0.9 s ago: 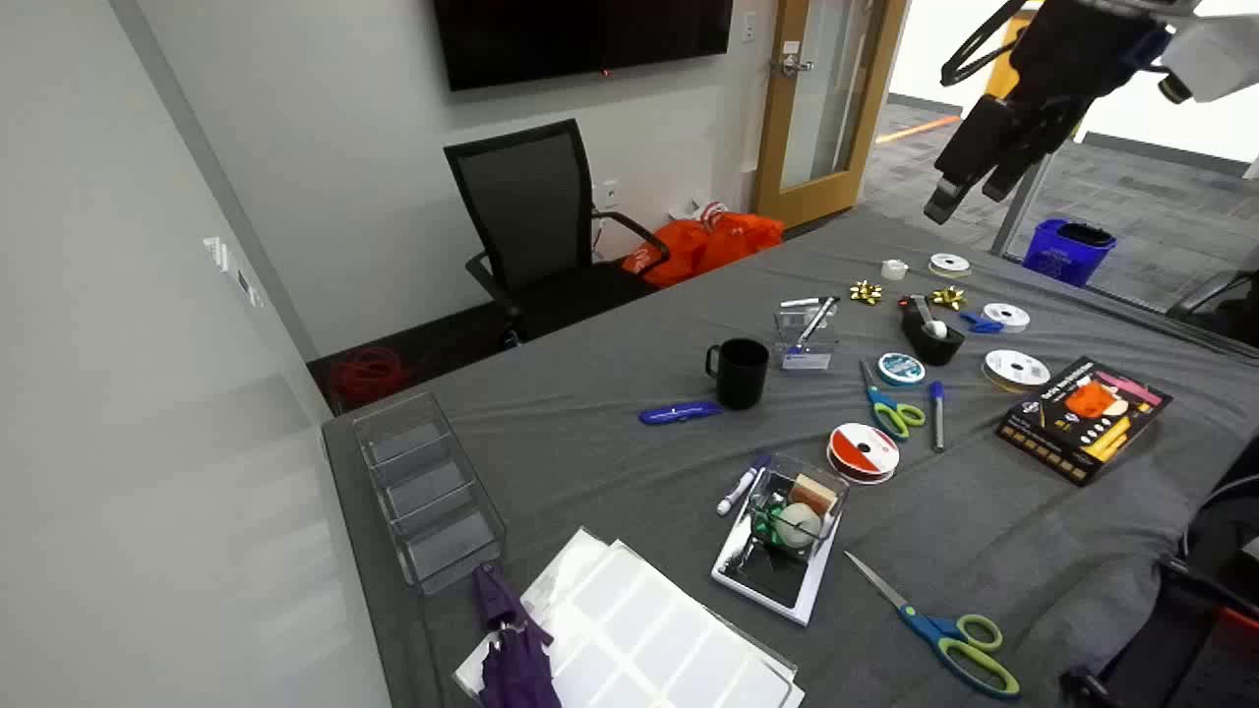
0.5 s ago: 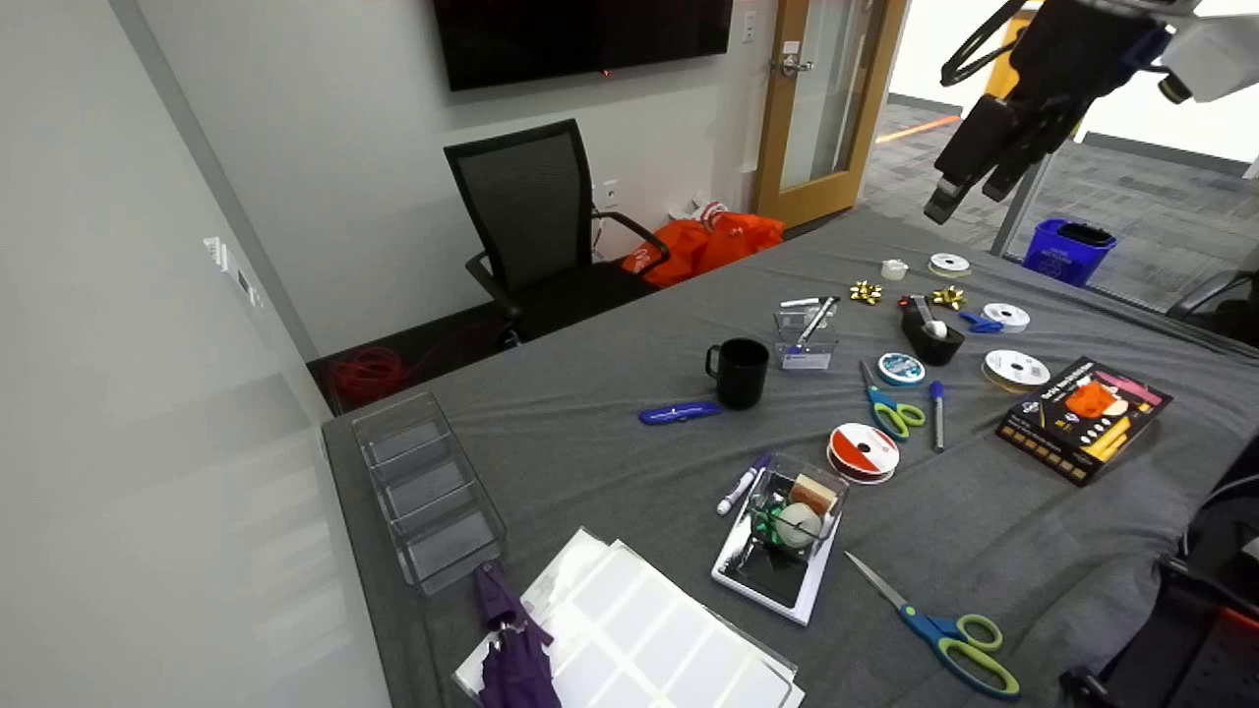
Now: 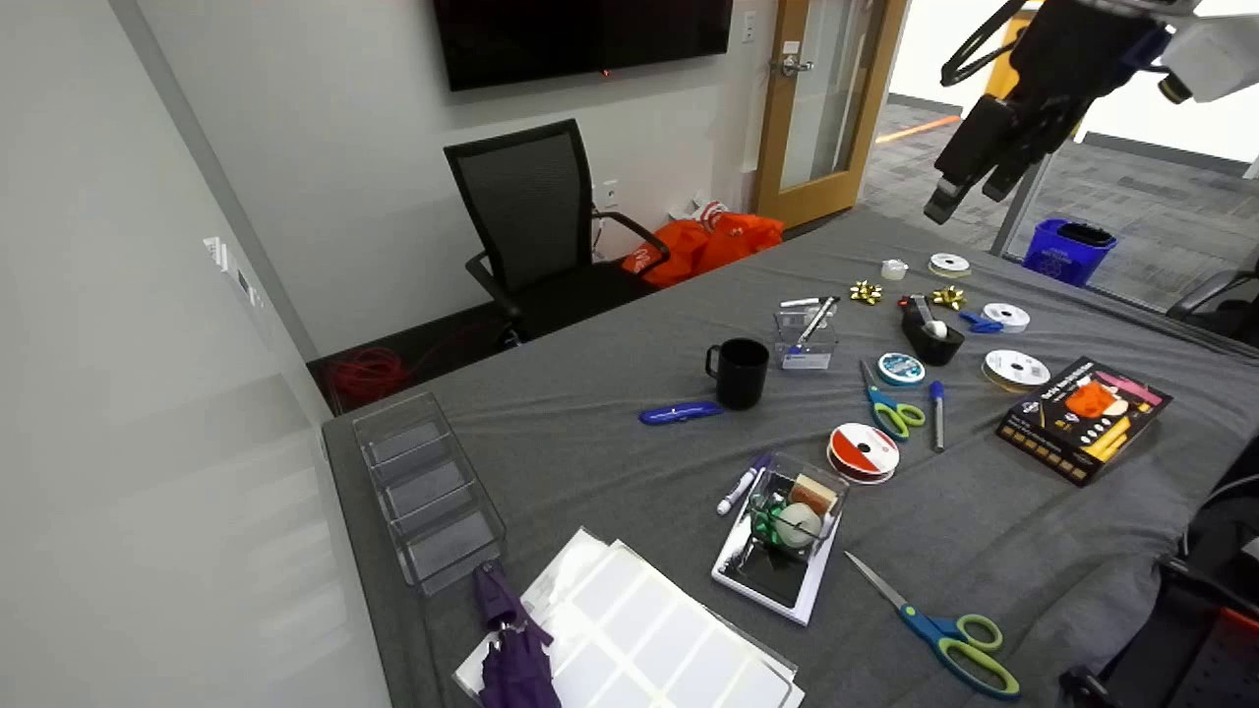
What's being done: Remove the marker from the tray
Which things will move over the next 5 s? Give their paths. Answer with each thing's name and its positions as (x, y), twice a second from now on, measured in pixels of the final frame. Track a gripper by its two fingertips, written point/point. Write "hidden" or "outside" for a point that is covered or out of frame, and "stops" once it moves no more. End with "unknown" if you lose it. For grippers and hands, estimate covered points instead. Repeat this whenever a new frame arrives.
gripper: (988, 190)/(937, 211) (966, 198)/(898, 201) (938, 231)/(867, 222) (908, 251)/(844, 231) (904, 250)/(841, 230) (887, 280)/(829, 259) (858, 313)/(809, 289) (850, 340)/(806, 315) (849, 348)/(808, 323) (852, 312)/(814, 289) (847, 281)/(810, 261)

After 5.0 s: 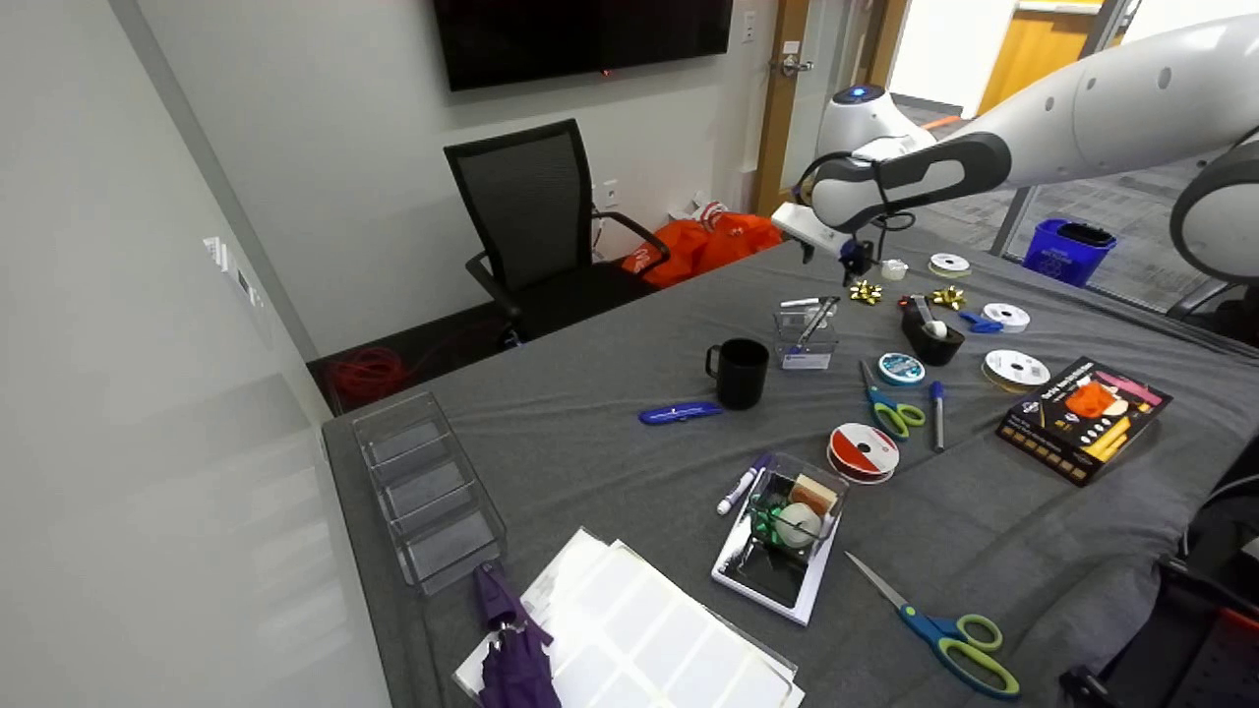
gray marker with blue cap: (812, 326) (812, 326) (812, 326) (812, 326) (812, 326) (814, 326) (818, 329) (833, 316) (860, 298) (906, 312) (964, 348)
gripper: (847, 281)/(810, 261) (854, 269)/(813, 253) (853, 270)/(812, 254) (853, 289)/(811, 274) (849, 306)/(807, 291) (844, 325)/(817, 315) (835, 322)/(828, 320) (849, 303)/(843, 301) (871, 281)/(864, 279) (916, 288)/(908, 286) (958, 328)/(950, 327)

